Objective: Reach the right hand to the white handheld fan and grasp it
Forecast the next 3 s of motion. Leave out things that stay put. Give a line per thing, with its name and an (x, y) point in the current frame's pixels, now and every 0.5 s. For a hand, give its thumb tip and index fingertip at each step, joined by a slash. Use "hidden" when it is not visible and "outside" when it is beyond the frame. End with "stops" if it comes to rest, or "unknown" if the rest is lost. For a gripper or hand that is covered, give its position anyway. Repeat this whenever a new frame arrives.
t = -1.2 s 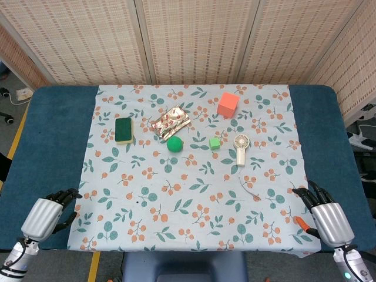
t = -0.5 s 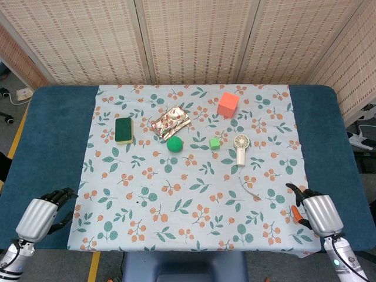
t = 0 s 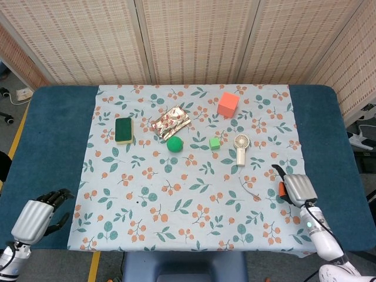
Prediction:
right robot hand: (281, 183)/(273, 166) (258, 175)/(251, 158) (252, 170)/(245, 153) (248, 168)/(242, 151) stops

